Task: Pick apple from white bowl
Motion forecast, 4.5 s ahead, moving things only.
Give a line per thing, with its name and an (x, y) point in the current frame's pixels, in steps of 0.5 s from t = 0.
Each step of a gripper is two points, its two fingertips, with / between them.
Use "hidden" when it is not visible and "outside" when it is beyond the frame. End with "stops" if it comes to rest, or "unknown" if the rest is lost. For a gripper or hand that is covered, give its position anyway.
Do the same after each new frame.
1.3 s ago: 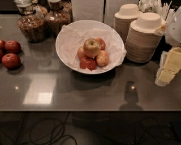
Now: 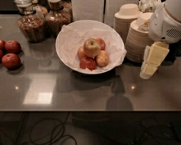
robot gripper: (144, 77)/(139, 29) (128, 72)/(125, 26) (113, 68)/(112, 23) (101, 65)/(101, 22) (97, 65)/(97, 25) (92, 66)/(92, 27) (89, 65)/(89, 31) (86, 61)/(87, 36) (85, 55)/(86, 39) (85, 55)/(86, 40)

